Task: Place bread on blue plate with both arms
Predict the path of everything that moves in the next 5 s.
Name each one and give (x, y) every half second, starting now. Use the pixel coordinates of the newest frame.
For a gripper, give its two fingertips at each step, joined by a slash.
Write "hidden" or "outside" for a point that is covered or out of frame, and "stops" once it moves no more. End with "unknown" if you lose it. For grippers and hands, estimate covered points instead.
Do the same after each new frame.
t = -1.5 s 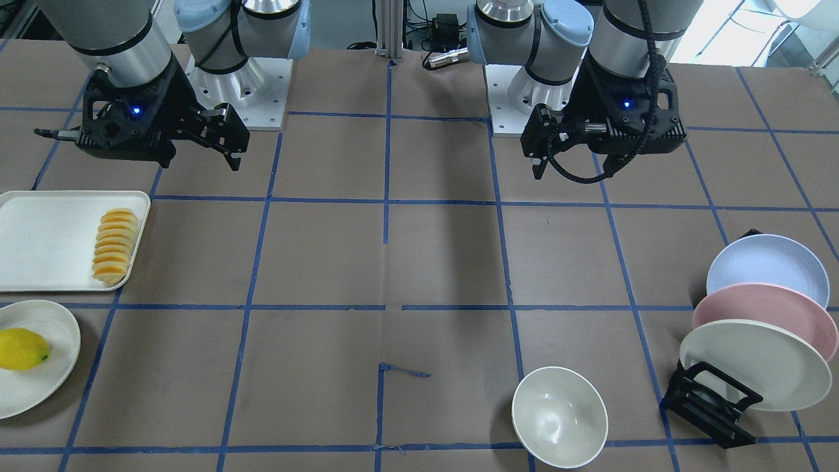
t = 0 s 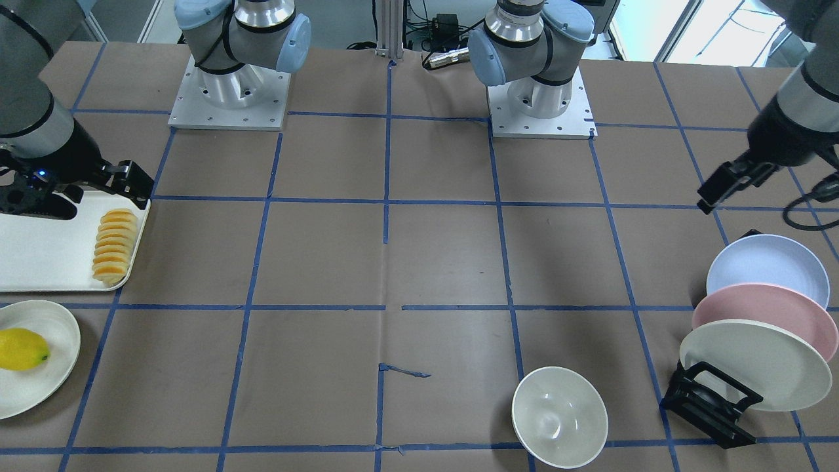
ridged bread loaf: (114, 245) (114, 245) (114, 245) (113, 246) (113, 246) (98, 248) (74, 251) (148, 260) (236, 262) (294, 268) (351, 273)
blue plate: (768, 278) (768, 278) (768, 277) (770, 268) (773, 259) (731, 247) (657, 232) (513, 248) (406, 286) (401, 296) (396, 306)
robot's left gripper: (789, 193)/(750, 223) (832, 221)/(804, 257) (810, 236)/(785, 267) (795, 248)/(788, 255) (810, 231)/(810, 231) (794, 209)/(794, 209) (695, 228)/(695, 228) (546, 247)/(546, 247) (456, 289)/(456, 289) (441, 311)/(441, 311) (494, 331)/(461, 323)
robot's right gripper: (124, 215)/(65, 211) (112, 231)/(58, 232) (128, 236)/(81, 239) (130, 242)/(89, 245) (120, 246)/(106, 247) (85, 246)/(79, 246) (60, 251)/(55, 251) (153, 264)/(148, 264) (239, 265)/(233, 264) (316, 270)/(311, 269) (367, 278)/(362, 277)

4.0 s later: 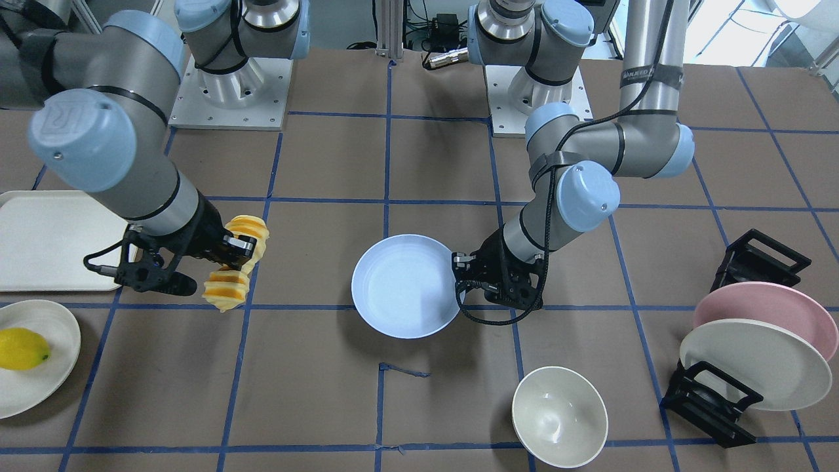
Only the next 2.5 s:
ridged bread loaf: (236, 262) (294, 268) (351, 273) (374, 286) (389, 302) (391, 304)
blue plate: (406, 286) (401, 296) (396, 306) stops
robot's left gripper: (456, 289)/(456, 289) (441, 311)/(441, 311) (494, 331)/(461, 323) (569, 268)/(514, 264) (584, 174)/(524, 173) (581, 161)/(521, 160)
robot's right gripper: (239, 265)/(233, 264) (316, 270)/(311, 269) (367, 278)/(362, 277) (392, 299)/(387, 298) (415, 296)/(378, 292) (362, 276)/(309, 271)

